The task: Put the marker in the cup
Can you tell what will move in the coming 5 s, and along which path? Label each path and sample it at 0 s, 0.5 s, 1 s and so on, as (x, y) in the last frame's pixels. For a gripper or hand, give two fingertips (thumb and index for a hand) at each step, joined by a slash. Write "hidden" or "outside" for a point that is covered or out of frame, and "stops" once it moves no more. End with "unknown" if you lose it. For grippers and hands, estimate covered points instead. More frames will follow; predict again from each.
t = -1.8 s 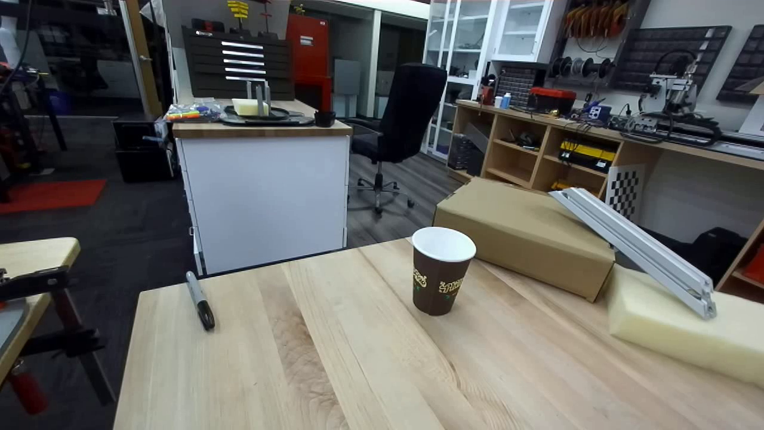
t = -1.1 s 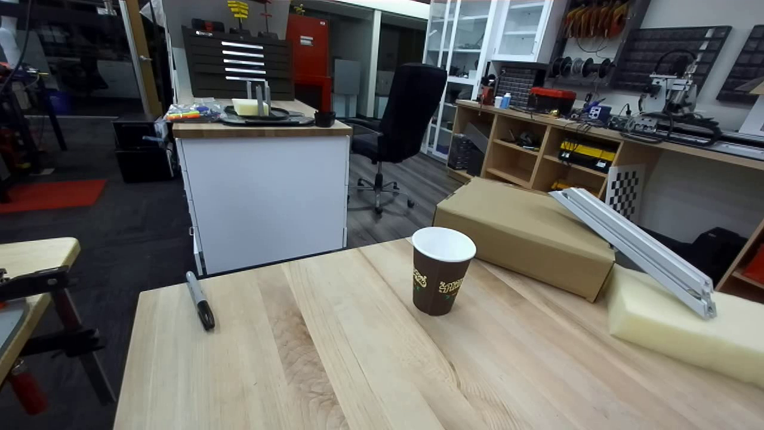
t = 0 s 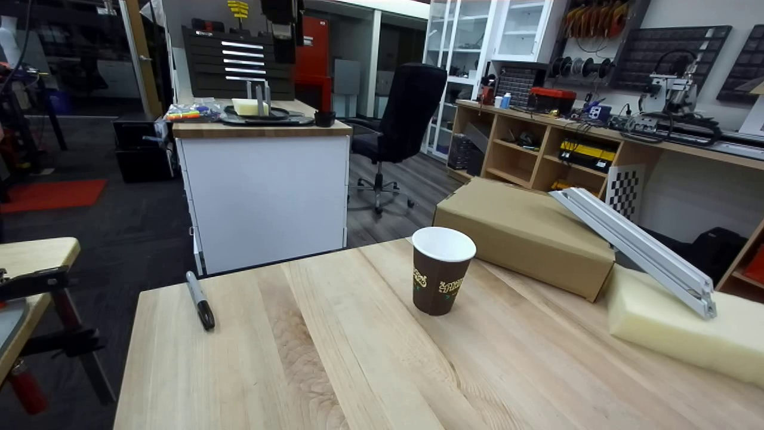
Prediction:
person's hand: outside (69, 139)/(76, 147) (76, 135)/(84, 142) (68, 132)/(75, 140) (69, 131)/(79, 140) (71, 130)/(80, 140) (67, 131)/(74, 140) (56, 134)/(64, 141) stops
gripper: (289, 63)/(296, 46) (329, 112)/(352, 88) (376, 175)/(408, 145) (398, 151)/(429, 117) (355, 144)/(407, 122) (302, 140)/(360, 130) (281, 223)/(346, 213) (237, 260)/(303, 246) (212, 287)/(279, 269) (209, 294)/(273, 274) (187, 295)/(255, 280)

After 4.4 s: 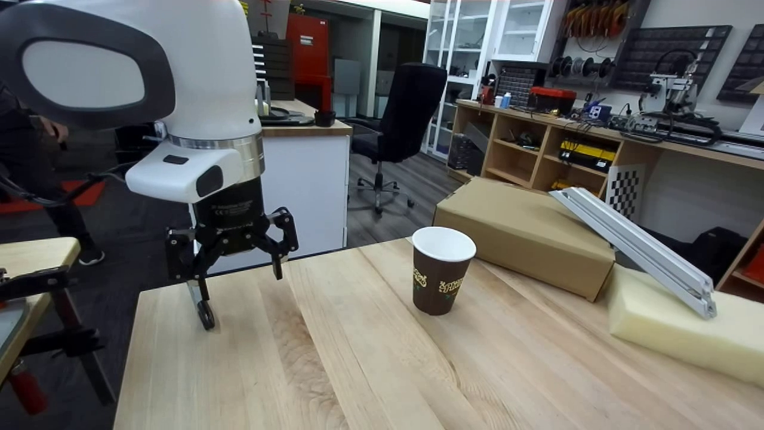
grey marker with black cap: (199, 301) (199, 301) (199, 301) (199, 301) (199, 301) (204, 300) (208, 297) (202, 293) (219, 283) (269, 248) (328, 194)
gripper: (210, 296)/(276, 276) (194, 293)/(261, 276) (178, 302)/(245, 291) (187, 307)/(239, 298) (177, 307)/(238, 298) (198, 308)/(223, 304) (205, 307)/(216, 306) (201, 306)/(212, 305) (202, 293)/(214, 292) (266, 258)/(277, 254) (339, 191)/(347, 185)

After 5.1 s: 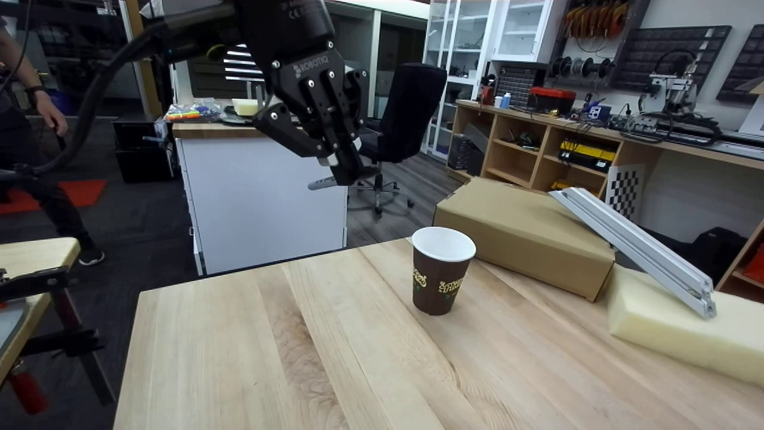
grey marker with black cap: (343, 179) (380, 137) (438, 121) (476, 122) (481, 142) (484, 161) (478, 171) (476, 184) (467, 189) (460, 192) (467, 198)
person's hand: (51, 125)/(61, 135) (58, 127)/(65, 136) (74, 129)/(81, 137) (86, 131)/(93, 139) (88, 132)/(96, 140) stops
gripper: (349, 182)/(357, 176) (387, 141)/(393, 135) (461, 107)/(463, 103) (498, 122)/(499, 118) (502, 149)/(504, 145) (493, 159)/(496, 155) (488, 169)/(491, 166) (485, 183)/(489, 180) (475, 189)/(480, 186) (468, 191)/(473, 189) (475, 198)/(481, 196)

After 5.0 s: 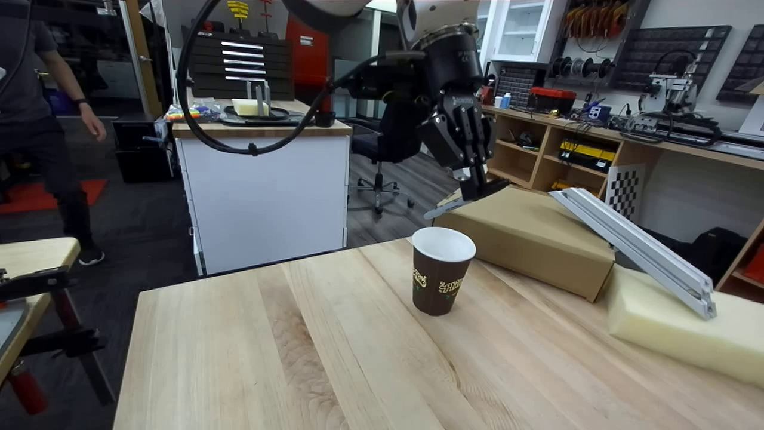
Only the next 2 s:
grey marker with black cap: (467, 198) (462, 257) (430, 269) (424, 265) (424, 265)
person's hand: (92, 134)/(99, 142) (93, 134)/(100, 142) (90, 130)/(97, 138) (79, 124)/(87, 133) outside
gripper: (475, 198)/(481, 196) (488, 213)/(498, 210) (487, 201)/(517, 192) (476, 150)/(511, 132) (470, 150)/(506, 131)

